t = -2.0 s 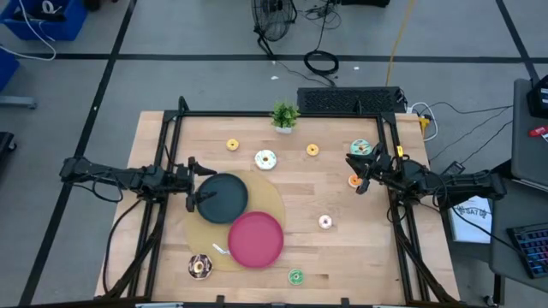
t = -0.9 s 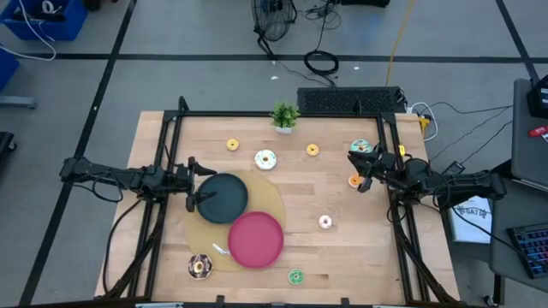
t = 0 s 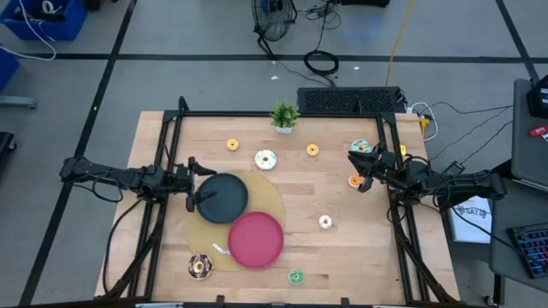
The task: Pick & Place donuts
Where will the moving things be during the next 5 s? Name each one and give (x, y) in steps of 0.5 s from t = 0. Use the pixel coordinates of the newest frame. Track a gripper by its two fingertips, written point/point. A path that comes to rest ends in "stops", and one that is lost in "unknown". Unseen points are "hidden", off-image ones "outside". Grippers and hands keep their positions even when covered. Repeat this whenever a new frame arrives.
robot's right gripper: (349, 153)/(350, 151) (343, 156)/(344, 152) (348, 178)/(355, 167) (351, 186)/(359, 177) (352, 185)/(360, 177) (349, 188)/(357, 180) (349, 185)/(356, 177) (352, 186)/(359, 177) (349, 185)/(356, 176) stops

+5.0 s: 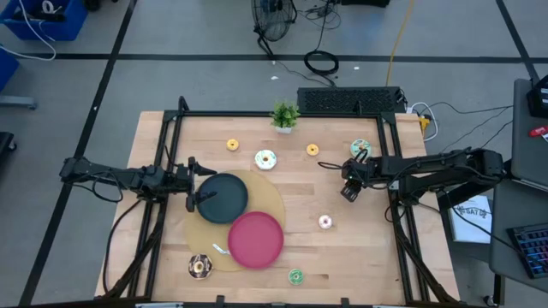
orange donut: hidden (337, 175) (319, 166) (311, 161) (305, 163) (293, 183) (268, 225) (261, 237) (260, 240) hidden hidden
robot's right gripper: (347, 183)/(352, 177) (333, 178)/(337, 172) (316, 168)/(319, 162) (309, 161)/(312, 154) (301, 166)/(303, 159) (291, 186)/(290, 178) (268, 228)/(266, 219) (250, 259)/(248, 249) (260, 242)/(260, 234) (263, 237)/(264, 228) (266, 236)/(268, 228)

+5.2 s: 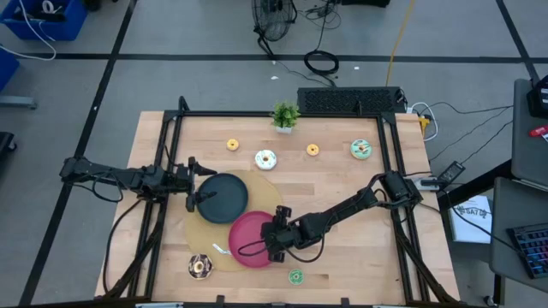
robot's right gripper: (266, 237)/(268, 226) (266, 237)/(269, 222) (312, 232)/(320, 220) (290, 282)/(290, 265) (293, 282)/(292, 265) (294, 284)/(295, 268) (296, 285)/(297, 270) (296, 280)/(296, 268) (293, 271)/(295, 262) (294, 270)/(295, 261) (295, 260)/(297, 251)

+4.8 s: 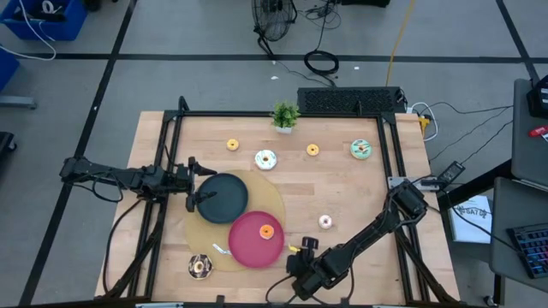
small green donut: hidden hidden hidden hidden hidden (274, 223) (264, 240) (265, 246) (267, 247) (269, 248) (271, 249)
robot's right gripper: (294, 267)/(295, 258) (294, 253)/(297, 244) (301, 240)/(304, 232) (301, 226)/(304, 218) (299, 218)/(302, 210) (275, 226)/(277, 217) (265, 244)/(266, 234) (266, 250)/(266, 240) (271, 248)/(273, 238) (274, 247)/(275, 237) (273, 249)/(275, 234)

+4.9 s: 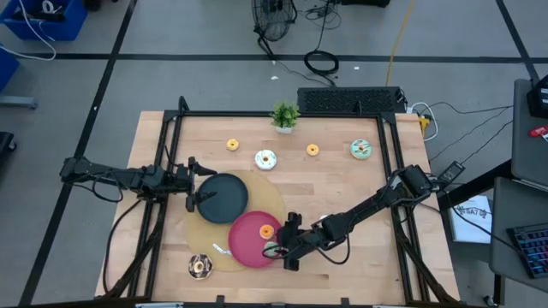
robot's right gripper: (273, 249)/(275, 234) (276, 246)/(278, 232) (316, 229)/(322, 217) (325, 226)/(332, 215) (320, 228)/(326, 218) (321, 229)/(328, 219) (319, 227)/(326, 217) (319, 227)/(326, 217) (323, 229)/(330, 220) (319, 232)/(326, 222) (318, 230)/(325, 221)

